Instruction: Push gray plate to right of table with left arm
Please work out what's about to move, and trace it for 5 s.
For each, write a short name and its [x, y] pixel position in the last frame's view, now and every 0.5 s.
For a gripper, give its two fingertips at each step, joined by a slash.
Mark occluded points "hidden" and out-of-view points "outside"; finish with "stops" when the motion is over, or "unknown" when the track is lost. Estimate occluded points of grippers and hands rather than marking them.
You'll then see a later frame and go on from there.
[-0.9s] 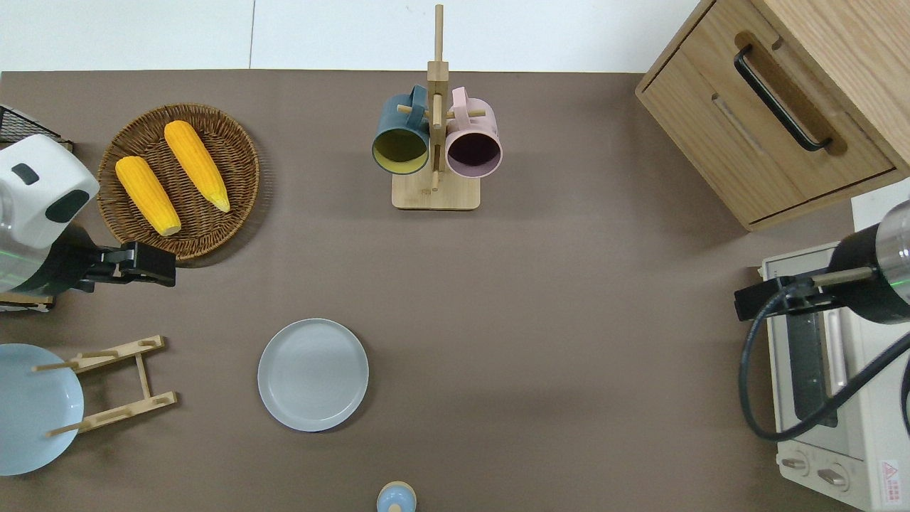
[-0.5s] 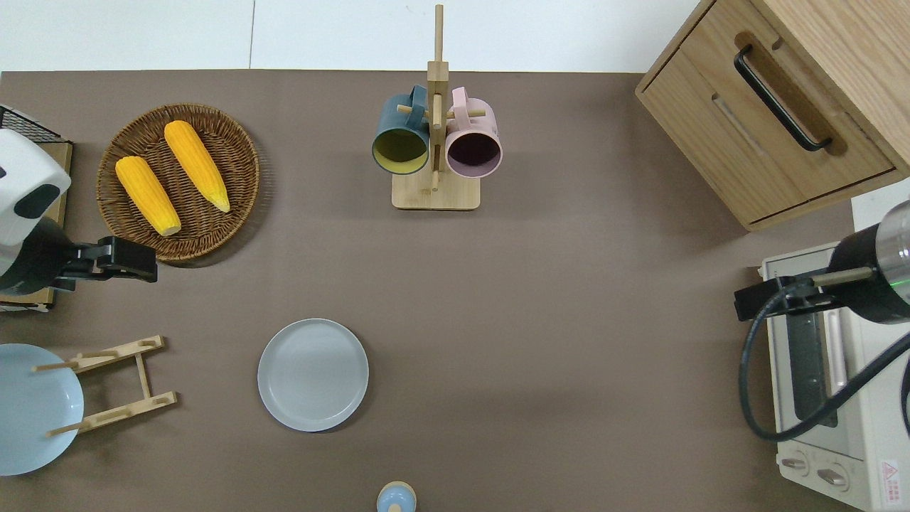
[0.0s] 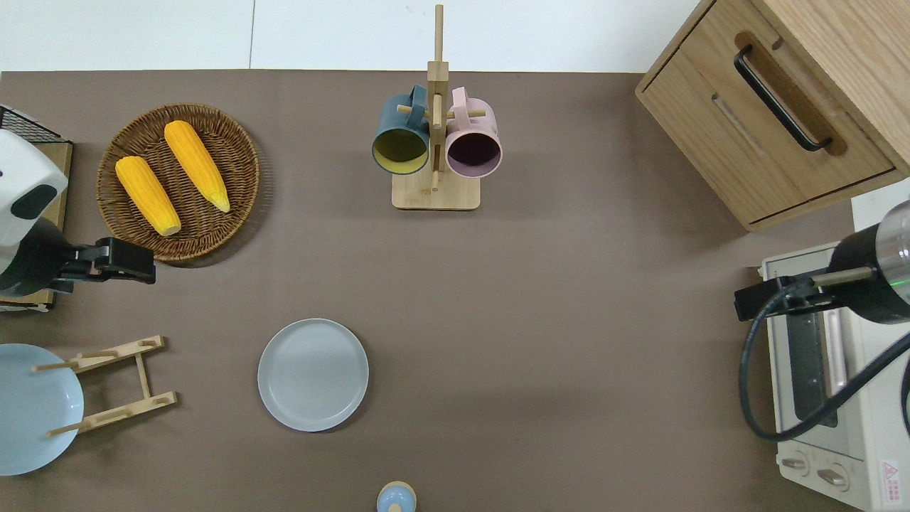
gray plate: [313, 374] [313, 374] [313, 374] [313, 374] [313, 374] [313, 374] [313, 374] [316, 368] [320, 364] [370, 351] [425, 345]
left gripper: [154, 255]/[154, 279] [155, 261]/[155, 285] [171, 275]/[171, 299] [222, 321]/[222, 338] [262, 357]/[263, 369] [288, 363]/[289, 374] [288, 364]/[289, 375] [286, 364]/[287, 375] [288, 363]/[290, 374] [342, 357]/[345, 368] [400, 352]/[406, 361]

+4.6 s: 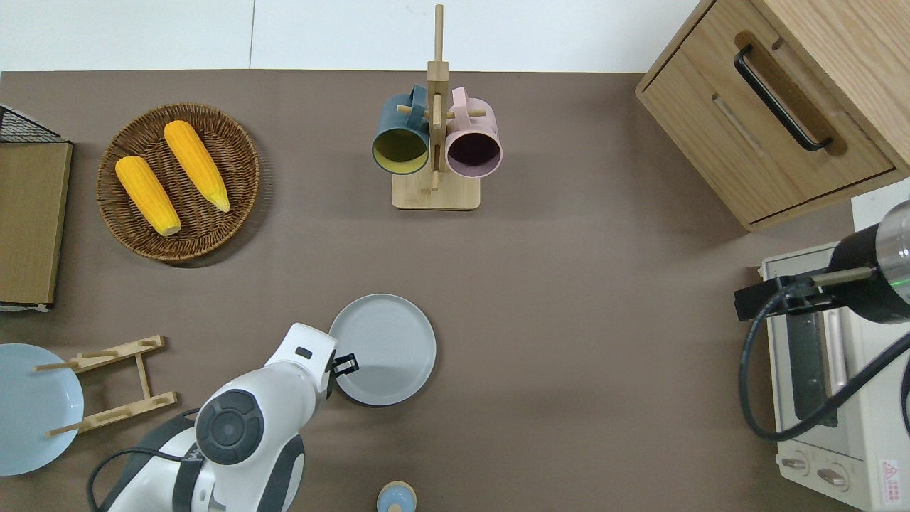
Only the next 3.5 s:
gray plate: [381, 348] [436, 344] [491, 340] [516, 338] stops
left gripper: [354, 356]/[358, 367] [412, 351]/[418, 360] [469, 347]/[478, 353] [496, 344]/[506, 349] [508, 341]/[519, 347] [497, 325]/[508, 331] [446, 299]/[452, 311] [347, 280]/[348, 296]

